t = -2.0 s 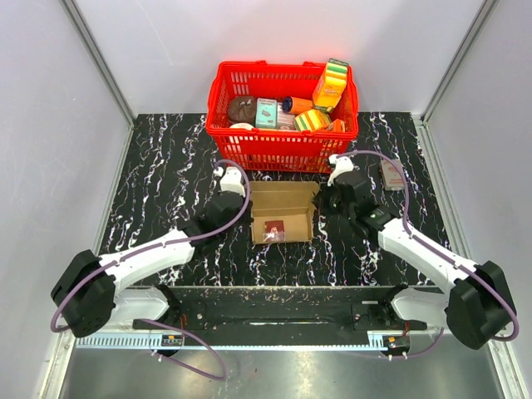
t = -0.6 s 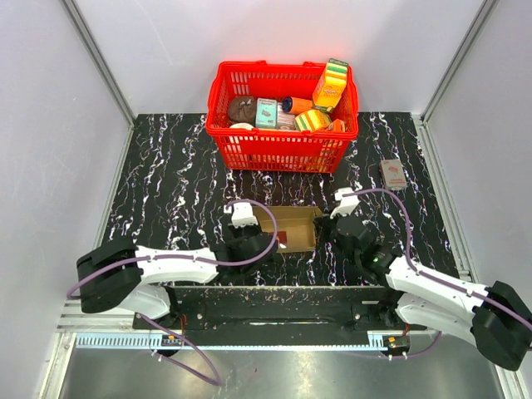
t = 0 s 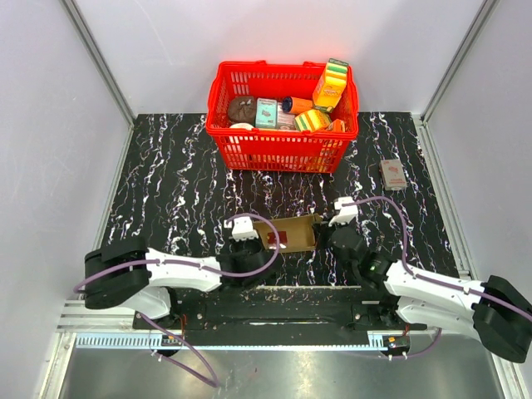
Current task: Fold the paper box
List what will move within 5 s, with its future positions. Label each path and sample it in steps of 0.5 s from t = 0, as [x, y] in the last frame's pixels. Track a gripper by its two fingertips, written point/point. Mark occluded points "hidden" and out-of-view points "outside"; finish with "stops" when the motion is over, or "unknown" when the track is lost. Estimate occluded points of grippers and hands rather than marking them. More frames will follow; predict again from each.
left gripper: [263, 242]/[257, 237] [263, 248]/[258, 245] [266, 251]/[260, 249] [267, 253]/[261, 250] [268, 253]/[262, 251] [273, 260]/[264, 257] [280, 272]/[267, 268] [287, 284]/[269, 279] [274, 285]/[257, 276] [251, 282]/[237, 267] [243, 276]/[232, 258]
right gripper: [313, 226]/[318, 238] [317, 233]/[319, 243] [323, 237]/[327, 249] [320, 229]/[324, 245] [300, 222]/[306, 240] [287, 227]/[295, 244] [285, 228]/[293, 245] [283, 230]/[291, 247] [282, 232]/[290, 249] stops

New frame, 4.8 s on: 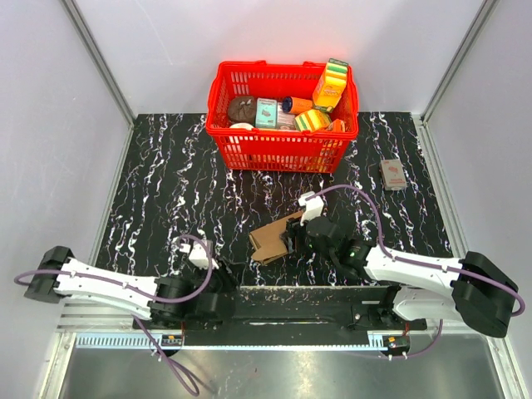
left gripper: [239, 280]/[227, 263] [249, 272]/[238, 252] [252, 265]/[243, 246] [257, 261]/[245, 247] [241, 272]/[233, 251] [241, 267]/[234, 247] [246, 262]/[251, 244] [248, 266]/[253, 245] [233, 263]/[239, 245] [234, 263]/[233, 244] [251, 242]/[236, 229]
right gripper: [282, 235]/[290, 252] [282, 235]/[290, 252] [281, 235]/[289, 252] [280, 236]/[289, 253] [279, 236]/[288, 253] [278, 236]/[288, 253] [278, 236]/[288, 253] [280, 240]/[289, 255] [277, 247]/[287, 261] [278, 246]/[288, 260] [304, 217]/[309, 234]

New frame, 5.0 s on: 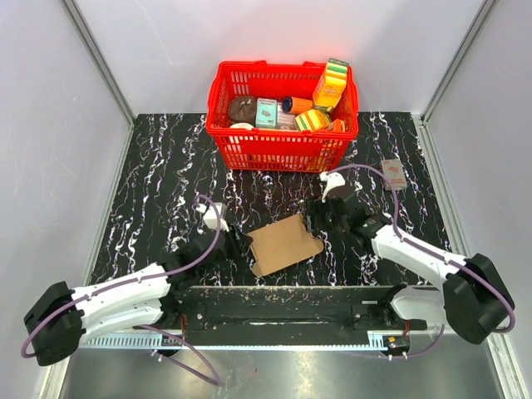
left gripper: [252, 241]/[236, 228] [254, 244]/[237, 230] [256, 248]/[239, 232] [258, 249]/[244, 230] [259, 245]/[249, 227] [259, 240]/[251, 222] [247, 235]/[241, 213] [239, 234]/[234, 210] [240, 240]/[234, 217] [248, 244]/[237, 225] [257, 244]/[244, 227]
right gripper: [306, 214]/[311, 232] [301, 222]/[308, 236] [296, 230]/[306, 239] [296, 234]/[308, 242] [299, 237]/[312, 244] [304, 236]/[316, 245] [322, 214]/[323, 232] [335, 202]/[326, 226] [336, 207]/[325, 231] [321, 226]/[321, 244] [305, 240]/[317, 251]

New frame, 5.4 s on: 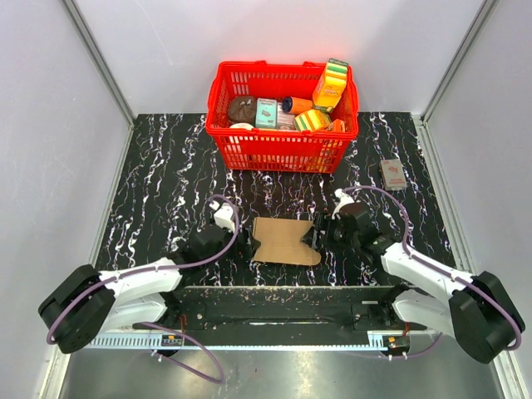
left gripper: [260, 244]/[249, 228] [265, 244]/[253, 226] [269, 244]/[254, 225] [271, 246]/[255, 225] [259, 240]/[238, 225] [261, 246]/[242, 230] [263, 252]/[246, 235] [265, 257]/[250, 239] stops
right gripper: [301, 239]/[315, 250] [297, 239]/[313, 249] [298, 241]/[313, 249] [298, 244]/[313, 251] [308, 244]/[321, 253] [305, 247]/[317, 255] [301, 250]/[313, 258] [298, 253]/[309, 260] stops

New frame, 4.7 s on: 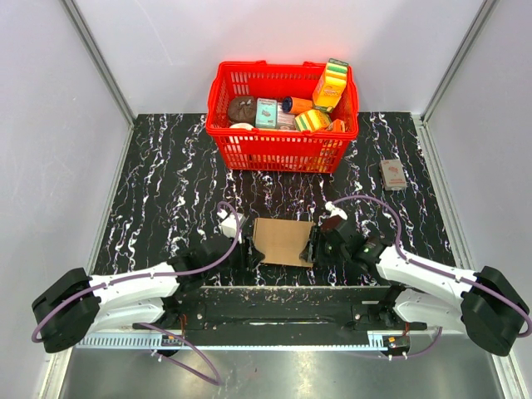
brown cardboard box: [283, 242] [283, 242] [283, 241] [283, 241] [283, 239] [283, 236] [283, 236] [283, 235] [282, 234] stops
left gripper: [264, 256]/[250, 238] [264, 255]/[251, 238] [263, 255]/[251, 238] [263, 254]/[252, 239] [262, 253]/[252, 239] [262, 251]/[251, 238] [262, 251]/[251, 238] [261, 252]/[251, 238] [258, 254]/[250, 239] [254, 256]/[248, 241] [252, 248]/[245, 235]
right gripper: [300, 255]/[311, 263] [300, 255]/[311, 263] [301, 255]/[310, 263] [301, 255]/[310, 263] [301, 254]/[310, 262] [301, 243]/[309, 253] [300, 228]/[306, 239] [297, 222]/[302, 233] [294, 221]/[300, 232] stops

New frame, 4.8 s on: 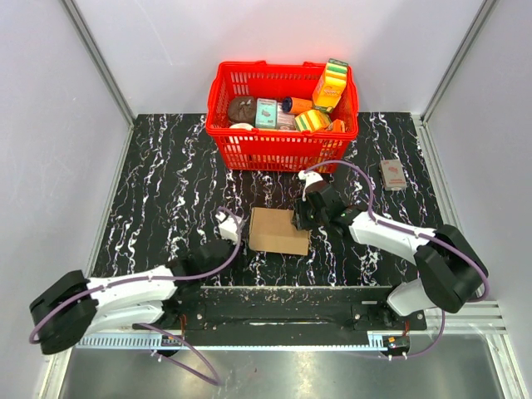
left gripper: [252, 257]/[247, 242] [252, 231]/[242, 223] [248, 233]/[240, 222] [260, 241]/[254, 226] [269, 240]/[262, 226] [273, 240]/[266, 226] [275, 239]/[270, 224] [276, 239]/[273, 224] [276, 239]/[273, 224] [266, 238]/[262, 226] [261, 240]/[259, 227]
right gripper: [293, 219]/[298, 230] [294, 218]/[301, 228] [290, 209]/[296, 220] [296, 199]/[302, 210] [295, 200]/[301, 209] [293, 201]/[300, 210] [293, 201]/[299, 210] [294, 201]/[300, 210] [294, 201]/[301, 210] [300, 218]/[303, 231] [308, 230]/[312, 244]

